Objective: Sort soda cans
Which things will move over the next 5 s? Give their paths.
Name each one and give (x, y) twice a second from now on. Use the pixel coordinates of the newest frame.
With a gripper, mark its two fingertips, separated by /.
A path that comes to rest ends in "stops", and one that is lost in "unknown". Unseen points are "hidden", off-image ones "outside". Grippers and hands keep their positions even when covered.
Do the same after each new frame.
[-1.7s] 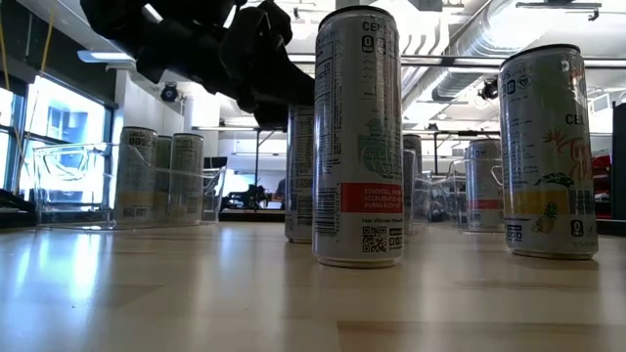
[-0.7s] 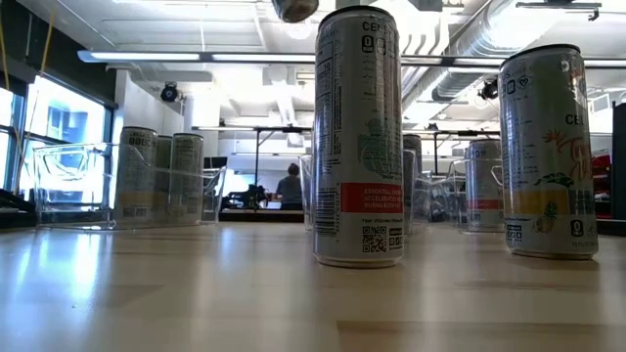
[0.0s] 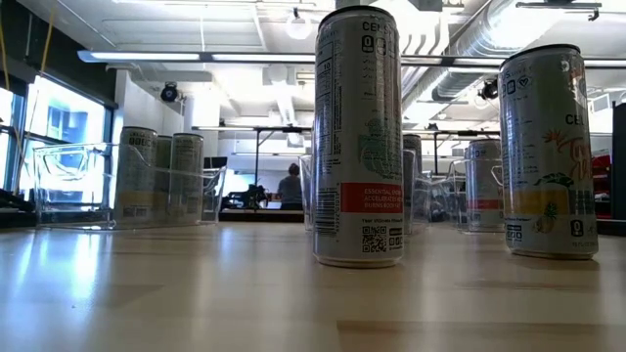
silver can with red band: hidden hidden hidden hidden hidden hidden hidden hidden hidden (483, 5) (506, 3)
robot's right gripper: outside outside outside outside outside outside outside outside outside (434, 3)/(454, 16) outside/(469, 8)

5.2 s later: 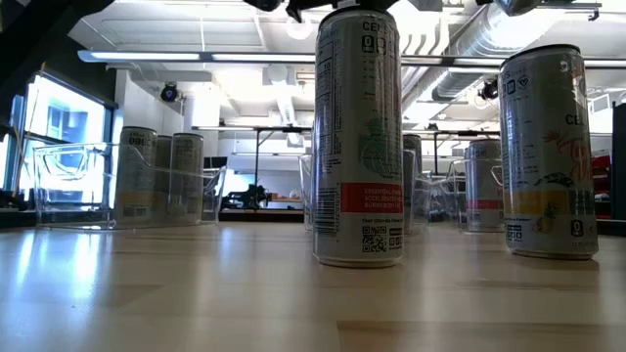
silver can with red band: (515, 2) (480, 10) (447, 20) (444, 21) (449, 18) (452, 13) (453, 8) (440, 16) (427, 32) (449, 79) (465, 109)
robot's left gripper: outside outside outside outside outside outside outside outside (403, 14)/outside (441, 40)/(449, 26) (447, 76)/(457, 67)
robot's right gripper: outside/(473, 6) (436, 14)/(444, 32) (408, 21)/(416, 38) (405, 22)/(411, 39) (409, 20)/(416, 36) (421, 6)/(432, 26) (419, 1)/(431, 20) (411, 6)/(424, 24) outside outside outside/(459, 5)

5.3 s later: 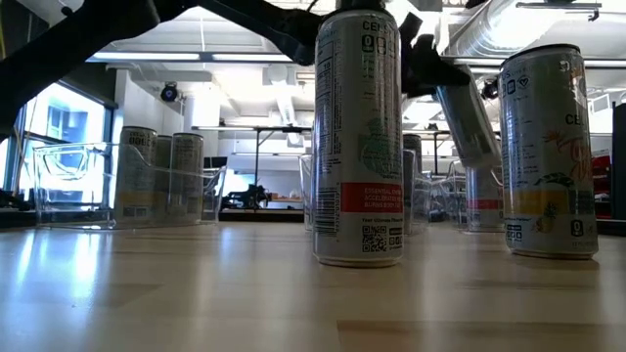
silver can with red band: (468, 117) (468, 129) (467, 153) (459, 168) (461, 170) (463, 173) stops
clear plastic bin: (499, 196) (499, 196) (497, 195) (488, 195) stops
robot's left gripper: (453, 81)/(464, 74) (454, 89)/(467, 82) (457, 113)/(470, 108) (452, 133)/(464, 129) (459, 141)/(468, 139) (459, 143)/(474, 140) (461, 109)/(476, 102) (461, 103)/(477, 96) (429, 53)/(443, 41) (368, 21)/(380, 4) (335, 7)/outside
robot's right gripper: outside/(464, 13) (457, 10)/(481, 32) (453, 9)/(478, 32) (449, 6)/(473, 30) (449, 7)/(473, 30) (450, 6)/(472, 30) (448, 5)/(470, 29) (445, 2)/(467, 27) outside/(458, 22) outside/(451, 17) outside/(448, 15)

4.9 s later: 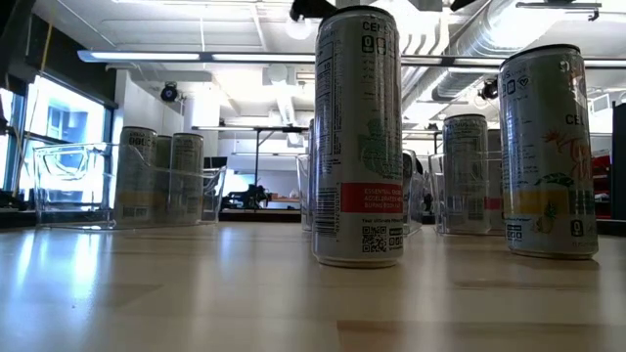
robot's left gripper: (342, 15)/outside outside (262, 1)/outside outside outside outside outside outside stops
robot's right gripper: outside/(449, 16) outside/(446, 14) (423, 26)/(433, 46) (411, 67)/(427, 82) (415, 70)/(428, 87) (416, 73)/(426, 93) (427, 100)/(439, 120) (410, 108)/(424, 122) (418, 119)/(431, 122) (416, 117)/(428, 121) (415, 132)/(423, 131)

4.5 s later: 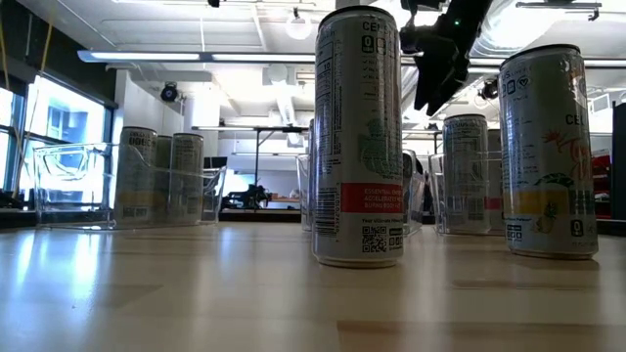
robot's left gripper: outside outside outside outside outside outside outside outside outside (266, 39)/(282, 12) (276, 126)/(301, 109)
robot's right gripper: (416, 117)/(429, 121) (415, 134)/(423, 132) (416, 140)/(423, 133) (402, 140)/(409, 135) (408, 145)/(410, 140) (408, 155)/(407, 149) (404, 166)/(401, 159) (397, 164)/(396, 157) (385, 161)/(386, 153) (379, 158)/(380, 150) (377, 157)/(379, 149)

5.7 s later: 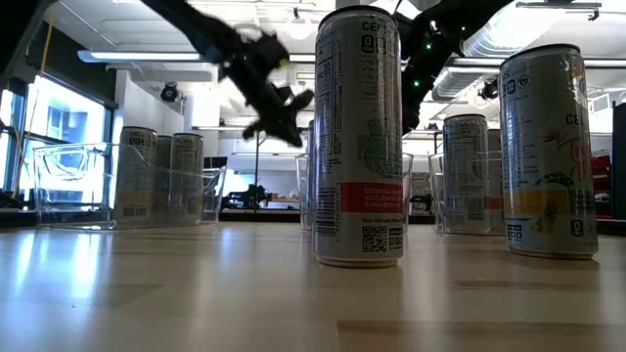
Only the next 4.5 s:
clear plastic bin: (355, 193) (355, 193) (355, 193) (361, 193) (368, 193) (373, 193) stops
robot's left gripper: (302, 144)/(302, 144) (310, 166)/(310, 166) (311, 178)/(311, 178) (316, 181)/(316, 181) (328, 187)/(328, 187) (335, 194)/(335, 194) (335, 193)/(335, 193) (320, 170)/(320, 170) (313, 103)/(313, 103) (324, 1)/outside
robot's right gripper: (377, 157)/(378, 149) (372, 154)/(374, 147) (364, 150)/(367, 143) (355, 147)/(360, 141) (351, 143)/(356, 137) (349, 148)/(354, 143) (350, 144)/(356, 139) (359, 118)/(367, 113) (384, 79)/(395, 78) (386, 56)/(392, 67)

